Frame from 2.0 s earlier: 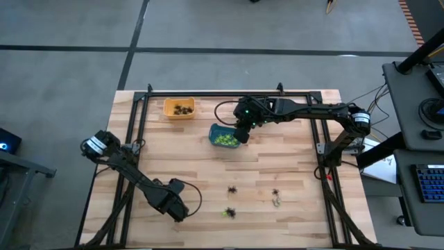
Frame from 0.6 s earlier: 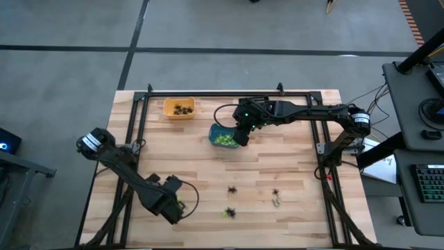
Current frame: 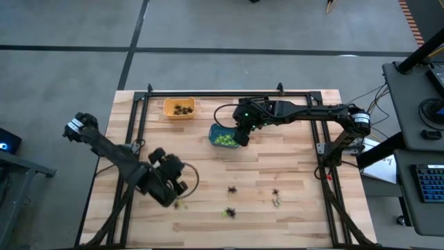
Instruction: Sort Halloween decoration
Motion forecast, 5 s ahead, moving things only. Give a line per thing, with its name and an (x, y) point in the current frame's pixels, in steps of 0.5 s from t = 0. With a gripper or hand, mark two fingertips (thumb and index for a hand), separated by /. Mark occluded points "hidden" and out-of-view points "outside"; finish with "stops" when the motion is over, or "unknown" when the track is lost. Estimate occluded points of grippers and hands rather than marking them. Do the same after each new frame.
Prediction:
robot's left gripper: (184, 165)/(184, 165) (181, 126)/(181, 126) (177, 101)/(177, 101) (174, 107)/(174, 107) (171, 104)/(173, 107) (182, 103)/(184, 106) (203, 128)/(204, 133) (210, 143)/(211, 148) stops
robot's right gripper: (235, 129)/(236, 126) (236, 130)/(238, 126) (237, 130)/(238, 126) (237, 130)/(238, 126) (237, 130)/(238, 126) (246, 147)/(248, 144) (252, 178)/(254, 175) (263, 196)/(266, 193) (276, 198)/(279, 196) stops

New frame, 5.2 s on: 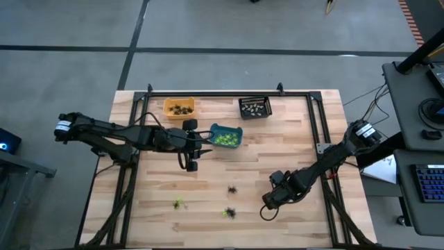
robot's left gripper: (212, 144)/(212, 149) (212, 144)/(212, 149) (212, 144)/(212, 149) (212, 144)/(212, 150) (215, 147)/(216, 151) (214, 154)/(215, 159) (214, 157)/(215, 162) stops
robot's right gripper: (278, 198)/(281, 196) (278, 198)/(281, 196) (279, 197)/(280, 196) (281, 188)/(281, 188) (255, 158)/(255, 157) (249, 111)/(250, 110) (271, 130)/(271, 129) (285, 142)/(285, 141) (279, 144)/(283, 142) (278, 145)/(282, 143) (279, 145)/(280, 144)

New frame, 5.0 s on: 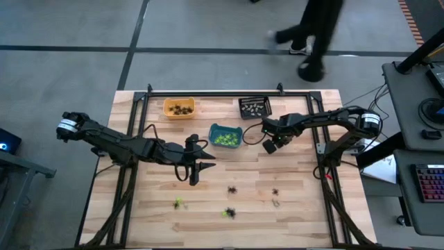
robot's left gripper: (215, 159)/(216, 164) (215, 160)/(216, 165) (215, 155)/(216, 160) (217, 121)/(218, 125) (224, 105)/(225, 108) (225, 101)/(227, 106) (228, 102)/(230, 108) (229, 103)/(231, 110) (225, 106)/(227, 111) (224, 105)/(224, 111) (228, 99)/(228, 106)
robot's right gripper: (279, 145)/(280, 144) (274, 140)/(274, 140) (253, 128)/(253, 128) (246, 114)/(246, 114) (249, 108)/(249, 108) (250, 110)/(250, 110) stops

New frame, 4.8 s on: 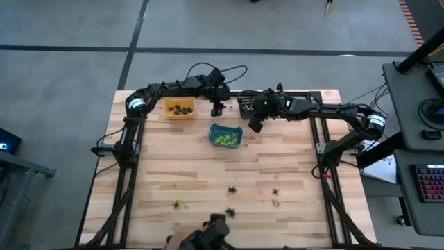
small gray toy skull: (230, 107) (230, 107) hidden hidden hidden hidden hidden hidden (248, 108) stops
human hand on the left: (193, 244)/(205, 226) (196, 244)/(207, 228) (196, 244)/(207, 228) (197, 244)/(206, 228) (197, 244)/(206, 229) (195, 244)/(204, 229) (202, 247)/(210, 232) outside outside outside outside
robot's left gripper: (225, 101)/(225, 108) (230, 98)/(230, 104) (232, 101)/(232, 106) (230, 105)/(231, 109) (231, 106)/(231, 107) (229, 106)/(229, 106) (239, 98)/(239, 98) (246, 102)/(246, 103) (244, 101)/(245, 105) (244, 103)/(245, 107) (235, 117)/(236, 121)
robot's right gripper: (251, 112)/(251, 112) (251, 111)/(251, 111) (250, 111)/(250, 111) (250, 111)/(250, 111) (250, 111)/(250, 111) (250, 111)/(250, 111) (259, 113)/(259, 113) (262, 111)/(262, 111) (260, 117)/(260, 116) (259, 135)/(259, 135) (258, 151)/(258, 151)

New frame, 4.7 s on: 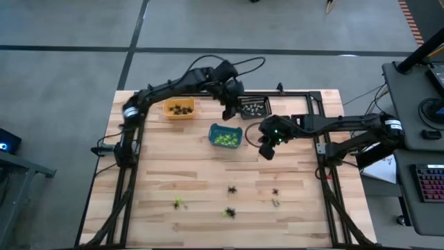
robot's left gripper: (242, 109)/(242, 112) (230, 122)/(230, 127) (219, 129)/(219, 134) stops
robot's right gripper: (259, 141)/(259, 141) (260, 160)/(260, 160) (272, 186)/(272, 186) (279, 194)/(280, 189) (277, 195)/(278, 188) (275, 193)/(276, 189) (274, 187)/(274, 187) (271, 187)/(272, 185) (267, 190)/(271, 185) (265, 191)/(268, 187) (266, 188)/(266, 187)

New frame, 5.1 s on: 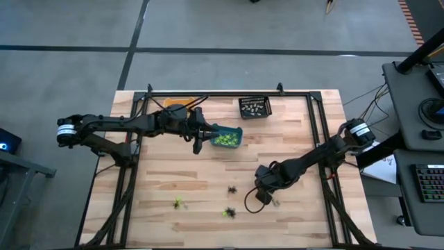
black toy spider: hidden hidden (248, 164) (248, 164) (248, 164) (248, 164) (248, 164) (246, 163) (244, 159) (241, 152) (235, 142)
robot's left gripper: (218, 131)/(219, 135) (219, 132)/(220, 136) (217, 136)/(217, 140) (218, 138)/(218, 143) (219, 138)/(219, 142) (222, 138)/(222, 142) (222, 138)/(222, 142) (222, 138)/(222, 143) (222, 138)/(222, 142) (222, 139)/(222, 144) (208, 136)/(208, 141)
robot's right gripper: (265, 186)/(265, 186) (258, 175)/(258, 175) (251, 169)/(251, 169) (249, 163)/(249, 163) (249, 164)/(250, 159) (249, 165)/(250, 158) (247, 166)/(248, 162) (246, 164)/(246, 163) (244, 160)/(244, 160) (243, 154)/(243, 154) (229, 137)/(229, 137)

